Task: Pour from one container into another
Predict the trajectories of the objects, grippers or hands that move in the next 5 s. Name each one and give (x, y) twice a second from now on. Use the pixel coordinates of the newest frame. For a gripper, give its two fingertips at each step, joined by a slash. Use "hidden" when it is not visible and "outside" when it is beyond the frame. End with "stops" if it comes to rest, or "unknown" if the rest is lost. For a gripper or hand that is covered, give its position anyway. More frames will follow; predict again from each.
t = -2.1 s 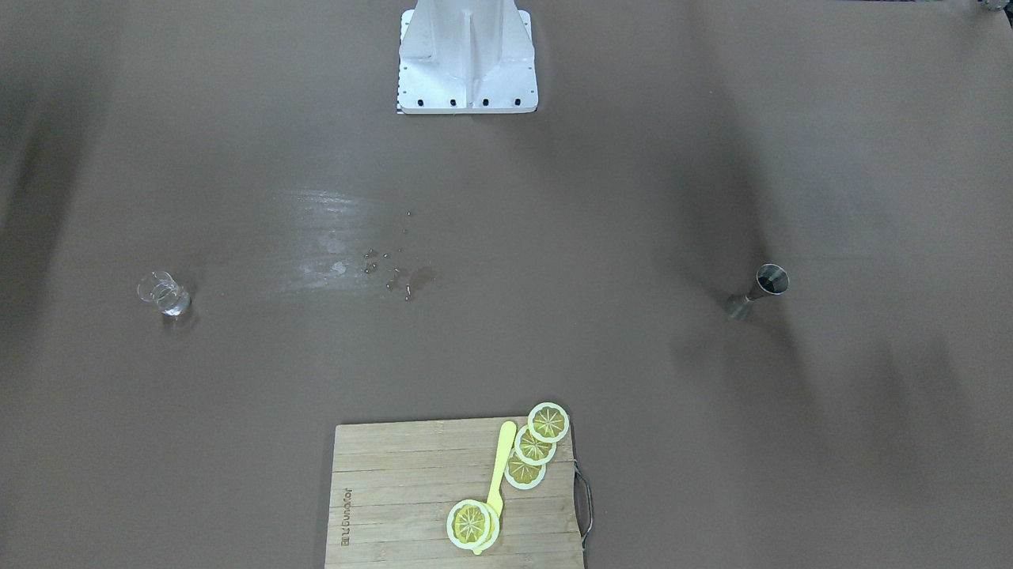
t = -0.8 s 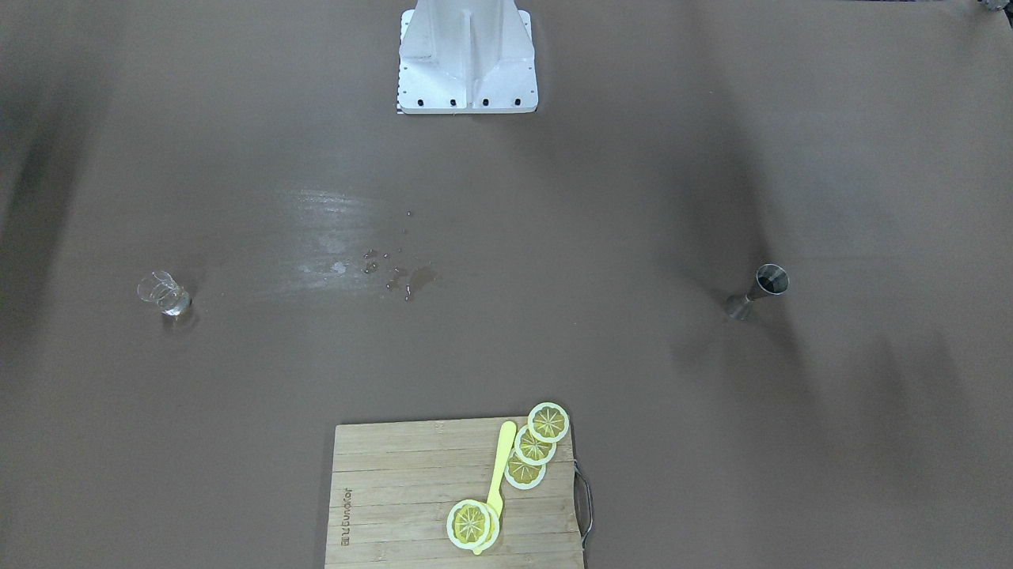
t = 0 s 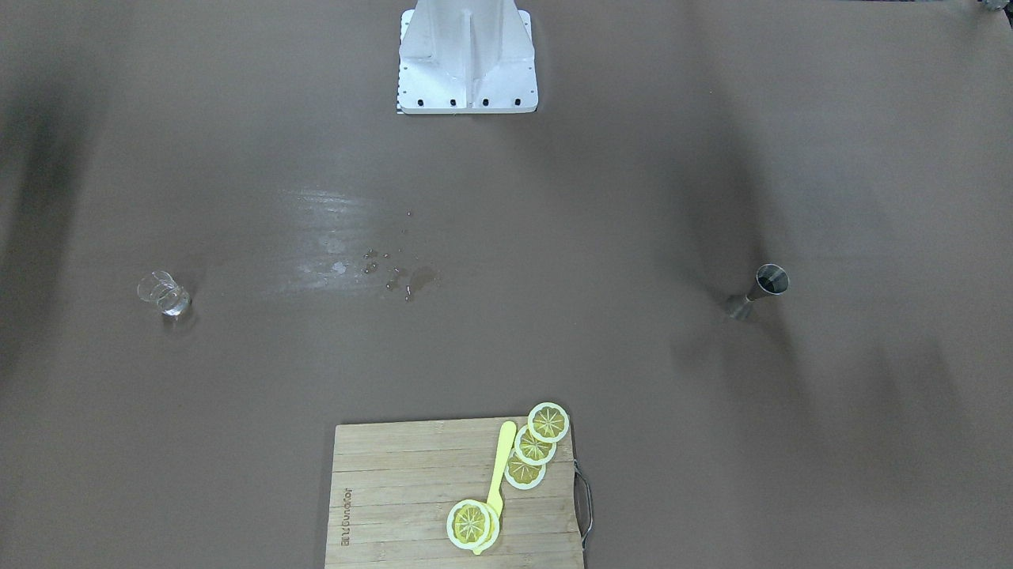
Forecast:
robot's left gripper: outside outside outside outside outside outside/(983, 206) (936, 170)/(897, 192) (863, 160)/(825, 183) (793, 166)/(755, 185) (754, 181)/(711, 195) (758, 191)/(711, 205)
robot's right gripper: outside outside outside outside outside outside outside (49, 232)/(9, 284) (101, 251)/(66, 302) (111, 263)/(79, 314) (118, 254)/(89, 306)

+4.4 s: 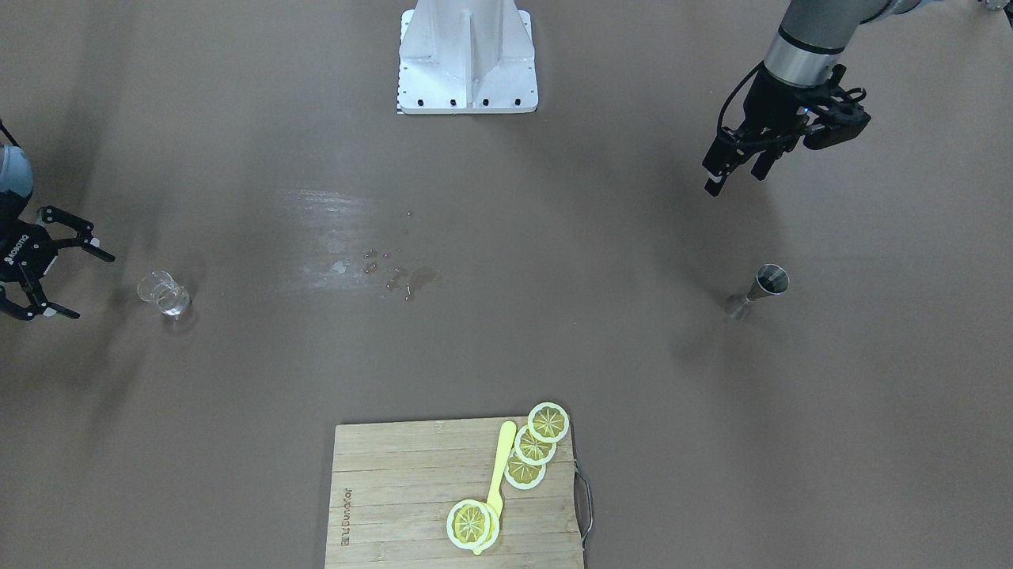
robot's left gripper: (755, 178)/(713, 193) (756, 190)/(710, 204) (775, 199)/(728, 215) (781, 209)/(734, 225) (779, 214)/(732, 231) (771, 218)/(724, 233) (759, 218)/(713, 230) (751, 220)/(705, 230) (755, 224)/(708, 235) (751, 227)/(705, 238) (755, 234)/(710, 246)
robot's right gripper: (111, 262)/(78, 314) (117, 256)/(88, 307) (122, 249)/(96, 301) (126, 258)/(100, 310) (139, 266)/(115, 318) (153, 270)/(130, 321) (158, 270)/(136, 320) (161, 274)/(139, 325) (161, 272)/(140, 322) (163, 271)/(142, 321) (170, 270)/(150, 319)

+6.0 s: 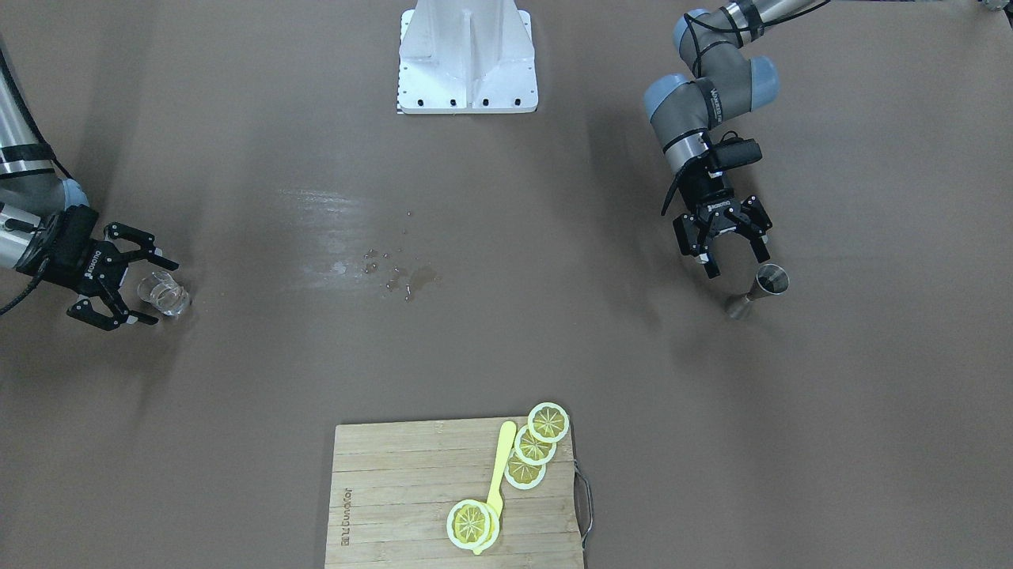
small clear glass measuring cup: (165, 294) (165, 294) (165, 294) (165, 294) (165, 292) (166, 291) (167, 289) (168, 288) (171, 295) (176, 300) (194, 300)
steel jigger: (760, 291) (760, 291) (760, 291) (760, 291) (760, 290) (763, 286) (766, 281) (765, 277) (711, 277) (655, 274) (598, 256)
robot's left gripper: (764, 260)/(718, 274) (771, 275)/(725, 291) (786, 282)/(740, 300) (794, 287)/(749, 306) (780, 300)/(738, 319) (778, 305)/(744, 321) (763, 311)/(753, 315) (777, 303)/(766, 307) (733, 311)/(720, 314) (664, 307)/(650, 308) (573, 287)/(561, 283)
robot's right gripper: (176, 270)/(157, 320) (179, 269)/(161, 319) (183, 268)/(166, 317) (185, 270)/(169, 316) (187, 273)/(173, 313) (187, 276)/(175, 311) (188, 280)/(178, 307) (189, 279)/(180, 306) (188, 286)/(179, 314) (201, 297)/(191, 326) (209, 301)/(201, 332)

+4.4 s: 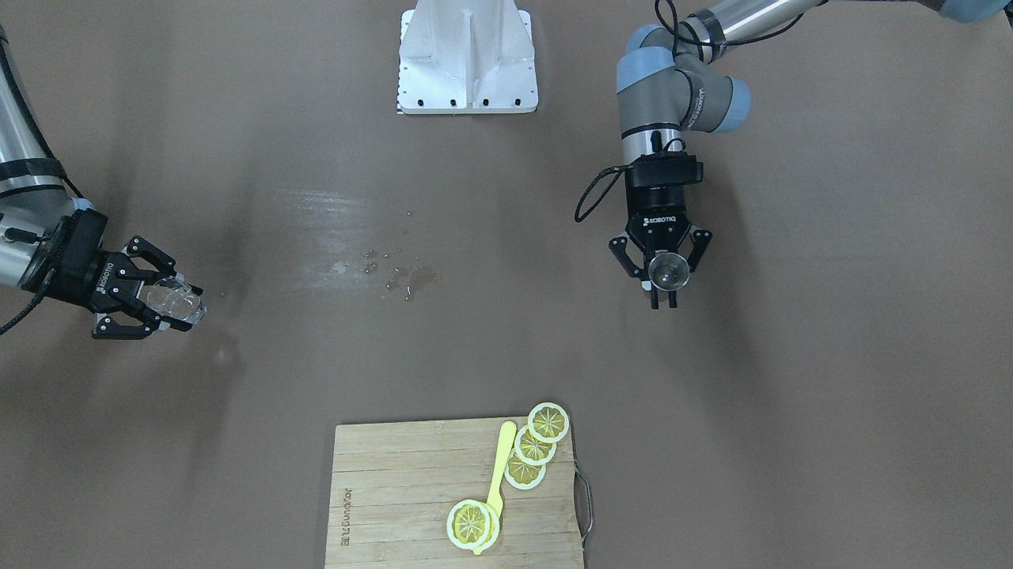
small clear glass measuring cup: (174, 300) (192, 300) (209, 300) (227, 300) (248, 297) (270, 293) (291, 290) (302, 257) (311, 221) (324, 203) (337, 191)
steel jigger: (663, 277) (606, 258) (548, 240) (490, 222) (484, 206) (479, 191) (475, 175) stops
robot's left gripper: (678, 309)/(664, 311) (584, 289)/(571, 286) (515, 270)/(503, 264) (484, 252)/(476, 244) (473, 231)/(465, 222) (466, 213)/(460, 203) (460, 200)/(454, 190) stops
robot's right gripper: (199, 296)/(190, 325) (208, 300)/(199, 331) (230, 304)/(222, 336) (256, 296)/(245, 330) (282, 289)/(266, 323) (302, 292)/(284, 323) (314, 290)/(298, 321) (320, 271)/(304, 302) (328, 228)/(315, 259) (340, 199)/(330, 229) (351, 195)/(341, 224)

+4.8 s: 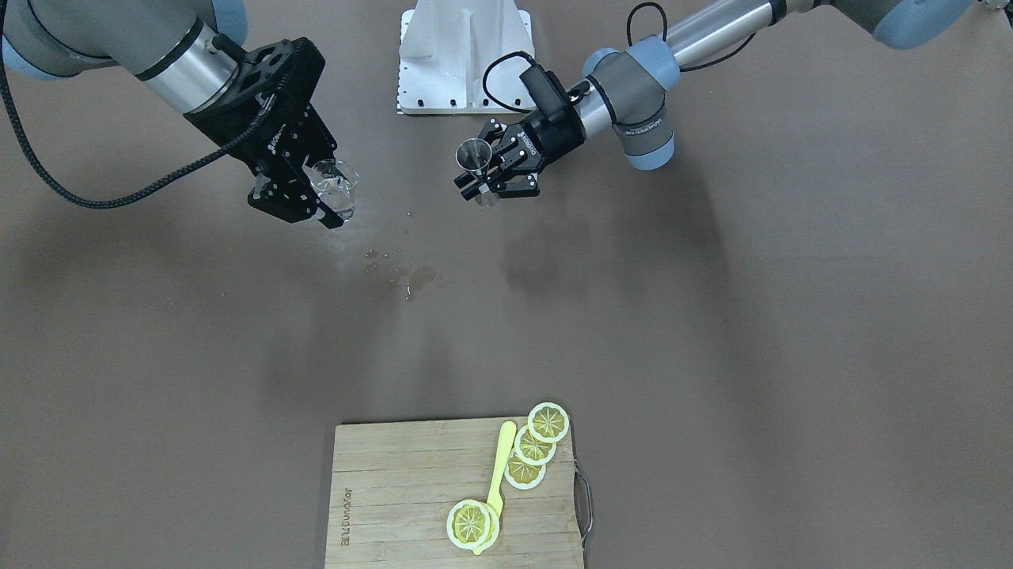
small clear glass measuring cup: (332, 191) (348, 191) (364, 190) (378, 187) (389, 183) (401, 177) (412, 167) (423, 157) (426, 152) (426, 147) (426, 139)
robot's right gripper: (348, 195)/(338, 225) (360, 197)/(352, 226) (374, 199)/(370, 227) (374, 198)/(371, 226) (386, 193)/(385, 220) (400, 186)/(400, 213) (412, 176)/(412, 203) (419, 165)/(421, 192) (419, 158)/(420, 185) (415, 155)/(416, 182) (417, 147)/(417, 175)

